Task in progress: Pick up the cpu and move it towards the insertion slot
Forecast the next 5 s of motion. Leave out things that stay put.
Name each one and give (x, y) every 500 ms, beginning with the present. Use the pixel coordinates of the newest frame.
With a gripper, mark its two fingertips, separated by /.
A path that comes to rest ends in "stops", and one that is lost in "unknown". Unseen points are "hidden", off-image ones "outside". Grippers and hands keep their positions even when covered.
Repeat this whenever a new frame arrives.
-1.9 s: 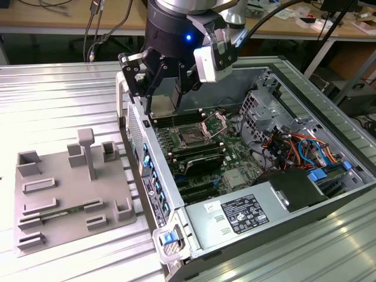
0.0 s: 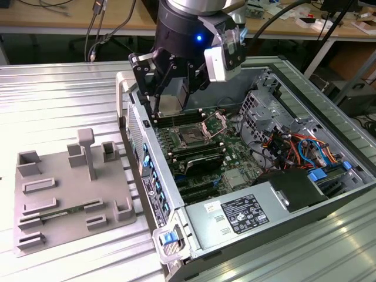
square silver CPU: (169, 105) (171, 105) (173, 105) (176, 105) (180, 105) (183, 104) (186, 104) (189, 104) (192, 104) (194, 103) (195, 103)
gripper: (180, 105)/(156, 108) (182, 105)/(158, 108) (184, 105)/(160, 108) (186, 105)/(162, 108) (187, 104)/(164, 108) (189, 104)/(166, 107) (193, 104)/(171, 107) (200, 103)/(178, 106) (201, 103)/(179, 106) stops

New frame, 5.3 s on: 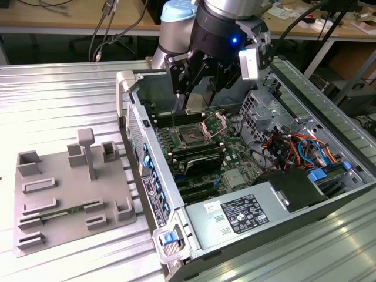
square silver CPU: (196, 103) (197, 103) (199, 103) (200, 103) (202, 102) (203, 102) (205, 102) (206, 102) (208, 102) stops
gripper: (205, 103)/(183, 106) (206, 103)/(185, 105) (207, 102)/(186, 105) (209, 102)/(188, 105) (210, 102)/(189, 105) (212, 102)/(191, 105) (213, 102)/(192, 105) (215, 102)/(194, 104) (216, 102)/(196, 104) stops

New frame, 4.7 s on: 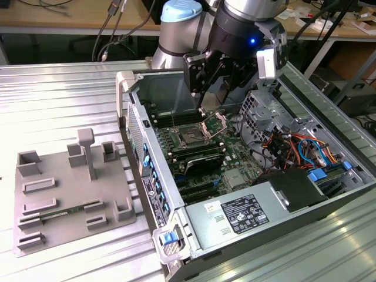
square silver CPU: (210, 102) (211, 101) (212, 101) (213, 101) (214, 101) (215, 101) (217, 100) (218, 100) (220, 100) stops
gripper: (218, 101)/(198, 104) (219, 101)/(199, 104) (221, 101)/(200, 104) (221, 101)/(201, 104) (222, 101)/(202, 103) (223, 100)/(204, 103) (225, 100)/(205, 103) (226, 100)/(206, 102) (227, 100)/(208, 102) stops

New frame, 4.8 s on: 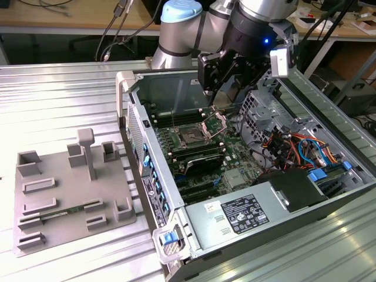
square silver CPU: (221, 100) (222, 100) (223, 100) (224, 100) (225, 99) (226, 99) (227, 99) (228, 99) (229, 99) stops
gripper: (229, 99)/(209, 102) (230, 99)/(210, 102) (231, 99)/(211, 101) (232, 99)/(213, 101) (233, 99)/(214, 101) (234, 98)/(215, 101) (235, 98)/(216, 101) (235, 98)/(217, 101) (237, 98)/(218, 100) stops

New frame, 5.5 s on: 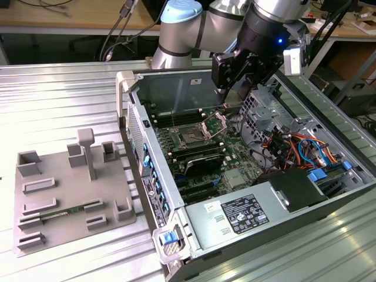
gripper: (240, 97)/(221, 100) (241, 97)/(222, 100) (242, 97)/(223, 99) (243, 97)/(224, 99) (244, 96)/(226, 99) (245, 96)/(228, 98) (247, 96)/(229, 98) (246, 96)/(228, 98) (245, 94)/(227, 96) stops

